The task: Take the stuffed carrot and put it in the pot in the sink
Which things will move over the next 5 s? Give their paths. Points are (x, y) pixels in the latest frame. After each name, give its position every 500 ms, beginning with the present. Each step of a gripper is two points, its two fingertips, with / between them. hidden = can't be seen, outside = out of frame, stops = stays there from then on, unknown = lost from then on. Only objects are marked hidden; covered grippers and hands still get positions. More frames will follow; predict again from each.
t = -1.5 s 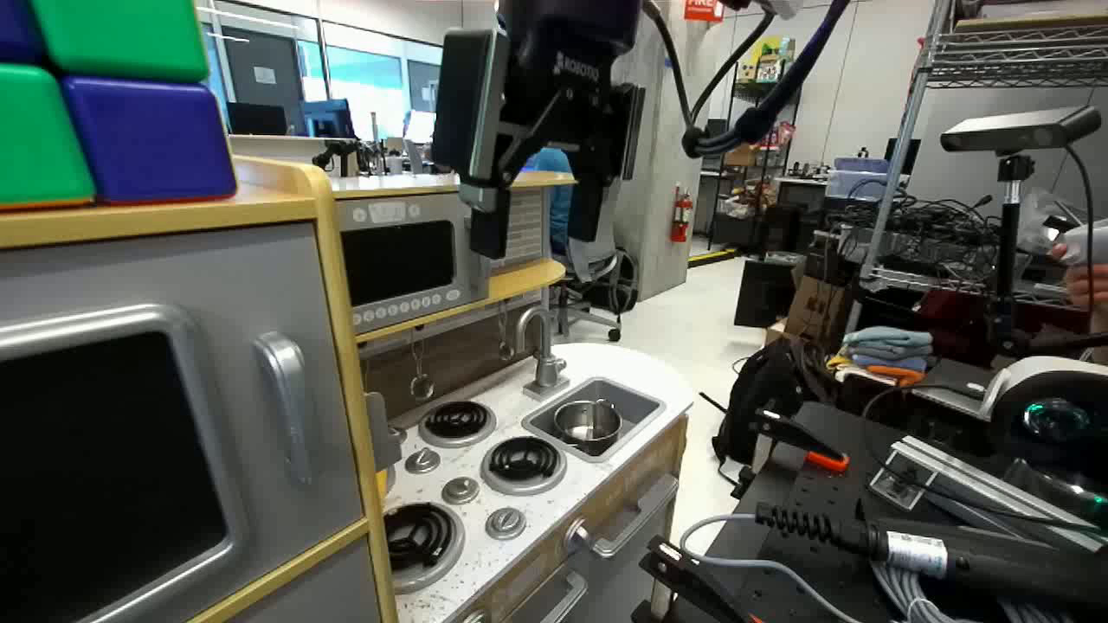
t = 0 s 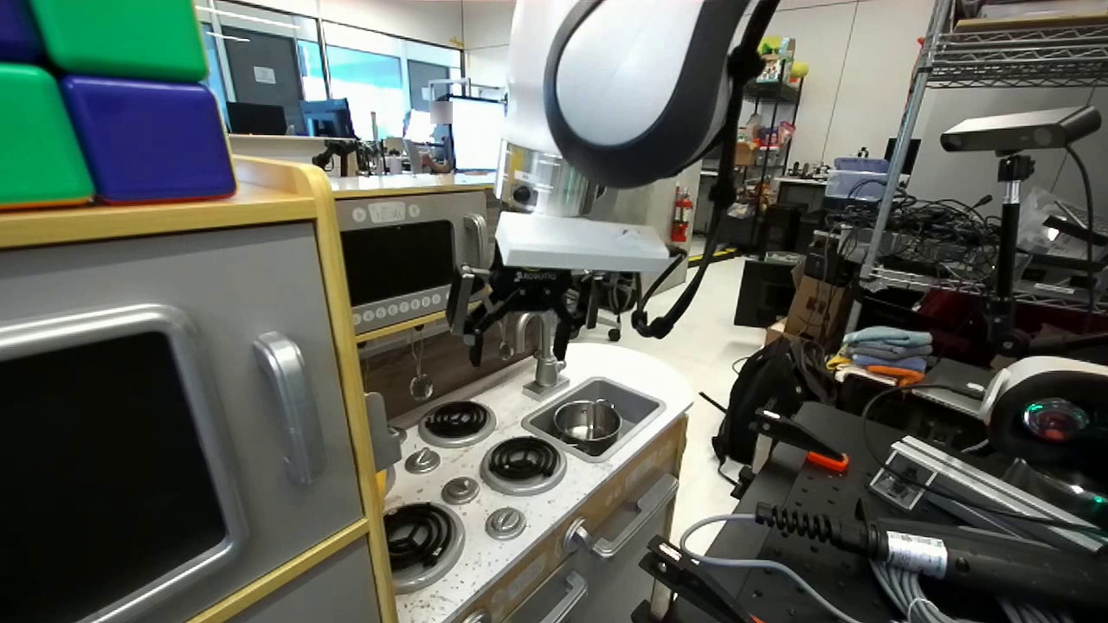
gripper: (555, 355)/(479, 361) (504, 370)/(428, 366) (505, 368)/(429, 365) (521, 388)/(448, 385) (506, 433)/(437, 427) (468, 464)/(402, 459) (437, 458)/(375, 448) (430, 458)/(371, 447) (409, 457)/(383, 452) (416, 457)/(379, 448) (449, 449)/(391, 439)

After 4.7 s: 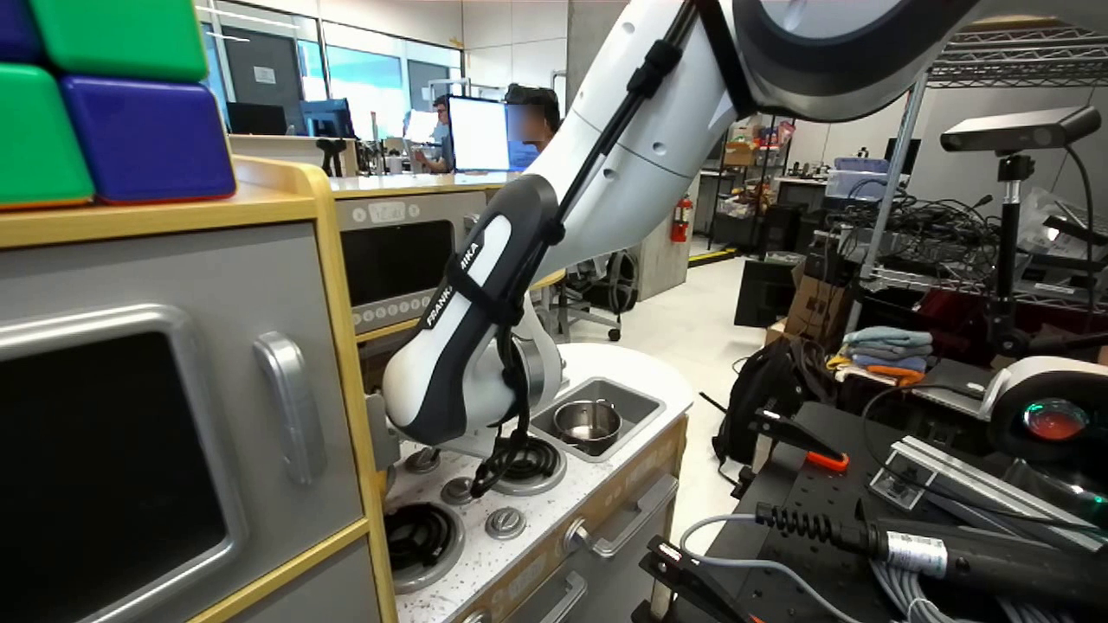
orange stuffed carrot: (374, 485) (374, 485) (374, 485) (374, 485) (374, 485) (374, 485) hidden (473, 391) (526, 393) (551, 405) (576, 416)
gripper: (430, 454)/(379, 443) (456, 452)/(399, 446) (428, 463)/(370, 469) (400, 466)/(357, 470) (384, 477)/(374, 478) (376, 472)/(376, 473) (394, 406)/(393, 406) (485, 369)/(484, 369) (539, 376)/(539, 376) (578, 365)/(577, 365) (599, 360)/(598, 360)

